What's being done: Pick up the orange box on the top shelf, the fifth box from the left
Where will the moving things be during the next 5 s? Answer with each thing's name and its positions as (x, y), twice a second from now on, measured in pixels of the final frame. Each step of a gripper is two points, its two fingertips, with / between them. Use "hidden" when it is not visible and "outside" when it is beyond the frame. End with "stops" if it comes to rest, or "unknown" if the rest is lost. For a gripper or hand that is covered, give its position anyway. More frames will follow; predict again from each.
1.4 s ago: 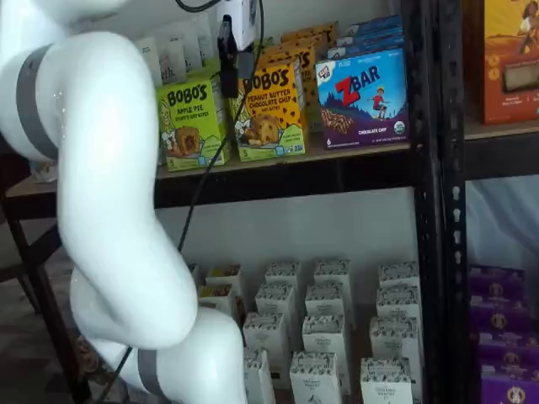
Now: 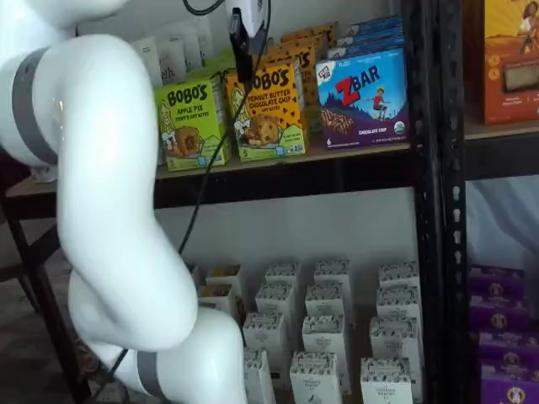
gripper: (249, 78)/(262, 53) (262, 75)/(273, 51) (268, 72)/(278, 49) (276, 76)/(286, 56) (283, 81)/(292, 61) (284, 83)/(293, 63) (281, 86)/(290, 68) (283, 88)/(292, 70) (284, 92)/(293, 74) (286, 92)/(292, 79) (285, 92)/(292, 80)

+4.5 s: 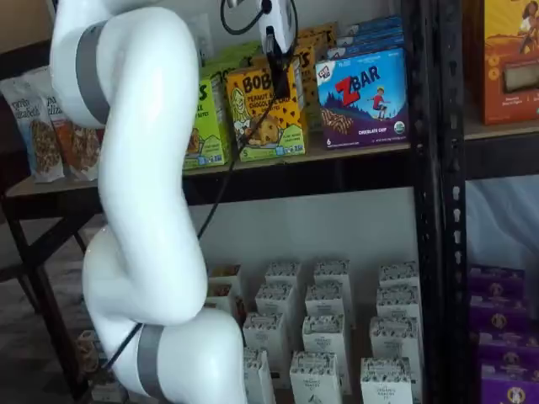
orange Bobo's peanut butter box: (268, 110) (268, 110) (268, 110) (267, 110) (266, 110) (263, 109) (258, 107) (248, 114) (237, 123) (221, 137) (218, 152)
gripper: (286, 92)/(292, 79) (285, 92)/(292, 80) (284, 92)/(290, 81) (284, 91)/(288, 84) (284, 90)/(286, 87) (281, 88)/(283, 84) (277, 83)/(280, 79) (266, 84)/(268, 81) (255, 96)/(258, 93) (242, 113)/(245, 109) (239, 130)/(242, 126)

